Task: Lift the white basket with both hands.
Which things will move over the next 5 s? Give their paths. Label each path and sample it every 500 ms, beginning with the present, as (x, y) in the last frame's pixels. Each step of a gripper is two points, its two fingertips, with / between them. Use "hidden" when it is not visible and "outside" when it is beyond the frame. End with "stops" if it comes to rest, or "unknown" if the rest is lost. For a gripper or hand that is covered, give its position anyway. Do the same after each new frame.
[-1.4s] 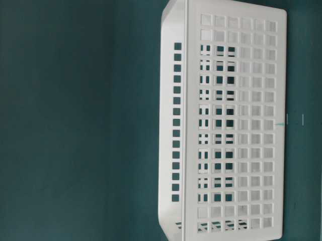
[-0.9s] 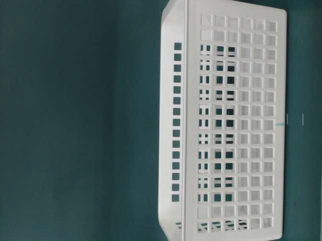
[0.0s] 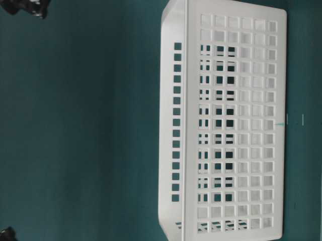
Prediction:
white plastic basket: (221, 120) (221, 120) (221, 120) (221, 120) (221, 120) (221, 120) (221, 119) (219, 117) (210, 120) (206, 120) (202, 120)
left gripper: outside outside outside (153, 210)/(153, 212) (173, 204)/(173, 206) (192, 198)/(192, 200) (208, 208)/(205, 209) (210, 218)/(207, 220) (199, 224)/(196, 226) (196, 226)/(193, 228) (193, 227)/(190, 230)
right gripper: outside outside outside (173, 33)/(172, 35) (190, 35)/(189, 36) (208, 37)/(206, 38) (221, 28)/(217, 30) (221, 15)/(215, 23) (212, 20)/(206, 27) (204, 20)/(203, 27) (196, 19)/(201, 27)

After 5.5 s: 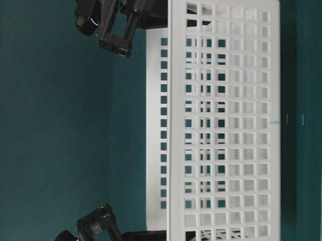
white plastic basket: (213, 120) (231, 122) (240, 122) (246, 122) (248, 122) stops
left gripper: (201, 234)/(199, 237) (214, 240)/(211, 240) (224, 240)/(222, 240) (234, 240)/(232, 240) (243, 240)/(241, 240) (250, 240)/(247, 240) (251, 240)/(249, 240) (252, 240)/(249, 240) (247, 240)/(245, 240) outside outside
right gripper: (206, 13)/(212, 22) (222, 2)/(228, 12) (236, 1)/(242, 3) (247, 0)/(253, 0) (257, 0)/(262, 0) (263, 0)/(269, 0) (266, 0)/(271, 0) (268, 0)/(272, 0) (270, 5)/(273, 6) (255, 7)/(257, 9) outside

